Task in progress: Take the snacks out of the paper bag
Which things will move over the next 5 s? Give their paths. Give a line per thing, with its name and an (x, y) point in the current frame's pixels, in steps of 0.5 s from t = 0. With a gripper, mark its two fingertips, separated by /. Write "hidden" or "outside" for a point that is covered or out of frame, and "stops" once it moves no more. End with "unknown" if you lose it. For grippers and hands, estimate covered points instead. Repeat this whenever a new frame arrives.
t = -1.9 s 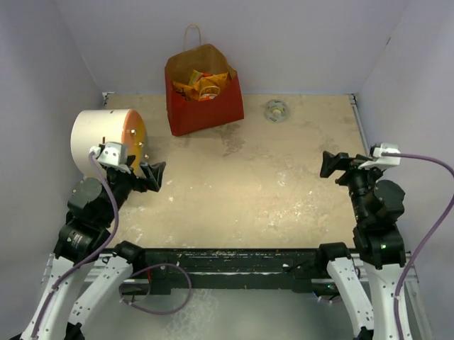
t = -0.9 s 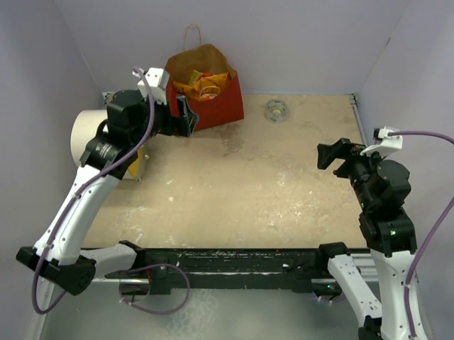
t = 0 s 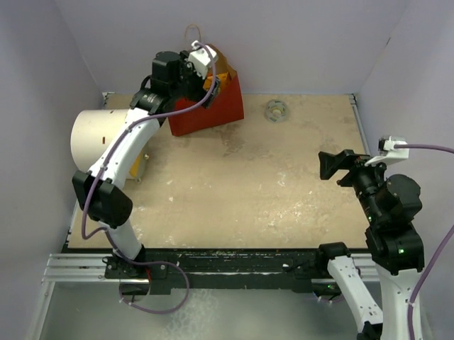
red paper bag: (204, 91) (204, 91) (206, 101) (214, 141) (219, 166) (219, 166) (219, 166) (219, 166) (217, 170) (213, 172) (211, 173)
orange and pink candy packet: hidden hidden (210, 110) (224, 145) hidden (235, 171) (235, 171) (234, 171) (230, 171) (225, 170) (222, 169)
large orange chip bag: (211, 84) (213, 85) (216, 95) (225, 132) (227, 154) (227, 154) (227, 154) (226, 154) (218, 157) (210, 157) (206, 157)
robot's left gripper: (197, 75)/(217, 93) (210, 88)/(211, 88) (208, 105)/(208, 105) (234, 163)/(234, 163) (257, 169)/(269, 187) (188, 108)/(212, 120) (192, 106)/(208, 108) (206, 109)/(208, 110) (192, 121)/(192, 121) (173, 134)/(174, 134) (158, 135)/(176, 134)
robot's right gripper: (321, 150)/(350, 152) (321, 152)/(350, 153) (307, 150)/(333, 149) (279, 159)/(296, 159) (281, 158)/(299, 162) (286, 154)/(305, 156) (267, 171)/(280, 171) (252, 176)/(261, 176) (246, 180)/(255, 181) (233, 155)/(242, 159) (236, 156)/(247, 157)

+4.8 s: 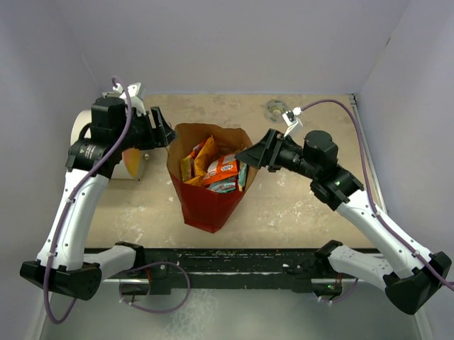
red paper bag: (211, 173) (211, 173) (211, 173) (212, 173) (200, 160) (195, 161) (204, 175) (210, 181) stops
orange and pink candy packet: (222, 169) (222, 169) (222, 169) (223, 169) (211, 156) (203, 155) (214, 169) (220, 175) stops
large orange chip bag: (206, 157) (206, 157) (206, 157) (207, 157) (198, 147) (190, 148) (205, 158) (213, 163) stops
robot's left gripper: (159, 136)/(176, 135) (179, 132)/(183, 132) (181, 132)/(189, 133) (191, 130)/(191, 130) (176, 108)/(176, 108) (177, 110)/(177, 110) (218, 137)/(218, 137) (218, 159)/(218, 159) (217, 159)/(217, 159) (217, 154)/(217, 154) (217, 152)/(217, 152)
robot's right gripper: (236, 155)/(247, 157) (238, 156)/(246, 157) (240, 156)/(245, 156) (241, 156)/(244, 156) (227, 158)/(227, 158) (222, 172)/(222, 172) (228, 202)/(228, 202) (233, 219)/(236, 218) (262, 196)/(283, 199) (221, 160)/(226, 162) (213, 165)/(217, 167)

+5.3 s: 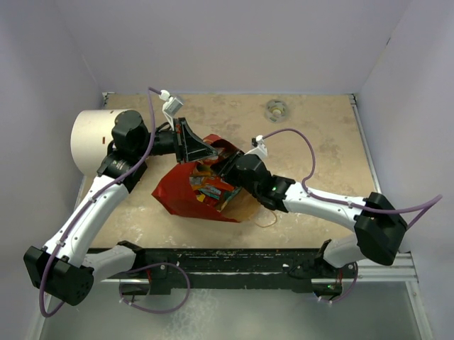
orange and pink candy packet: (221, 177) (221, 177) (220, 178) (219, 180) (220, 175) (265, 157) (319, 139) (342, 151) (327, 157) (320, 154) (320, 154)
large orange chip bag: (211, 166) (210, 167) (208, 168) (205, 170) (197, 170) (196, 164) (199, 163) (203, 165) stops
robot's left gripper: (217, 151)/(217, 151) (217, 151)/(217, 151) (217, 151)/(217, 151) (215, 152)/(215, 152) (206, 143)/(206, 143) (202, 142)/(202, 142) (204, 144)/(204, 144) (206, 148)/(206, 148) (208, 151)/(208, 151) (209, 152)/(209, 152) (210, 153)/(210, 153)
robot's right gripper: (212, 166)/(217, 169) (213, 161)/(218, 164) (210, 161)/(215, 165) (207, 159)/(207, 159) (221, 165)/(221, 165) (264, 167)/(264, 167) (314, 133)/(314, 133) (344, 145)/(344, 145) (323, 148)/(323, 148) (294, 137)/(313, 141) (252, 168)/(263, 169)

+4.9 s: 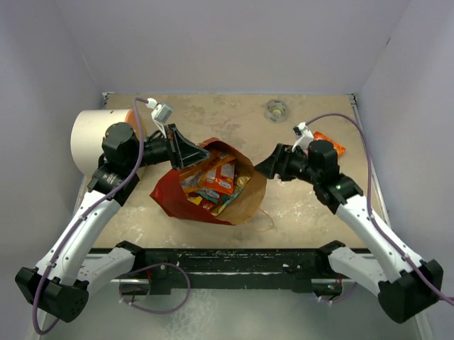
red paper bag: (211, 185) (211, 185) (210, 185) (209, 185) (210, 187) (211, 193) stops
large orange chip bag: (206, 167) (206, 167) (206, 168) (206, 170) (207, 172) (216, 175) (239, 186) (307, 148) (322, 138) (290, 133) (315, 134)
robot's left gripper: (210, 153)/(210, 153) (210, 152)/(210, 152) (210, 152)/(210, 152) (209, 152)/(209, 152) (206, 154)/(206, 154) (202, 150)/(202, 150) (197, 148)/(197, 148) stops
robot's right gripper: (256, 166)/(269, 167) (221, 181)/(231, 184) (199, 171)/(213, 179) (191, 167)/(201, 173) (201, 170)/(201, 170) (211, 170)/(211, 170) (230, 182)/(230, 182) (293, 147)/(293, 147) (329, 124)/(329, 124) (294, 119)/(294, 119) (310, 125)/(310, 125)

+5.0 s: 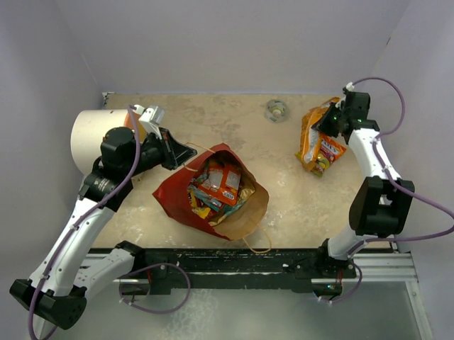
orange and pink candy packet: (321, 154) (321, 154) (322, 153) (325, 153) (332, 155) (338, 157) stops
large orange chip bag: (316, 135) (321, 147) (315, 143) (312, 131) (318, 147) (321, 152) stops
robot's left gripper: (195, 150)/(195, 150) (196, 151)/(196, 151) (196, 151)/(196, 151) (195, 152)/(195, 152) (195, 152)/(195, 152) (196, 153)/(196, 153) (196, 154)/(196, 154) (198, 155)/(198, 155) (198, 155)/(198, 155) (199, 162)/(199, 162) (201, 166)/(201, 166)
robot's right gripper: (312, 127)/(312, 127) (325, 141)/(325, 141) (310, 133)/(310, 133) (315, 122)/(315, 122) (325, 148)/(325, 148) (330, 152)/(332, 154) (335, 134)/(348, 141) (259, 173)/(270, 170) (237, 179)/(248, 171) (207, 203)/(214, 193) (210, 201)/(220, 191)

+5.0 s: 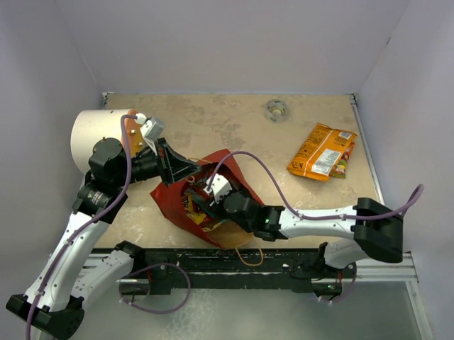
orange and white candy packet: (214, 187) (214, 188) (214, 190) (215, 199) (231, 186) (248, 150) (271, 136) (306, 142) (332, 147) stops
robot's left gripper: (201, 166)/(201, 166) (200, 166)/(200, 166) (200, 166)/(200, 166) (197, 164)/(197, 164) (193, 161)/(193, 161) (192, 163)/(192, 163) (193, 165)/(193, 165) (196, 171)/(196, 171) (195, 182)/(195, 182) (195, 188)/(195, 188) (193, 181)/(193, 181)
robot's right gripper: (211, 201)/(220, 191) (209, 201)/(223, 190) (216, 192)/(216, 192) (213, 197)/(213, 197) (236, 194)/(236, 194) (262, 160)/(262, 160) (283, 123)/(283, 123) (323, 134)/(323, 134) (326, 147)/(327, 147) (309, 136)/(331, 138) (247, 174)/(262, 167)

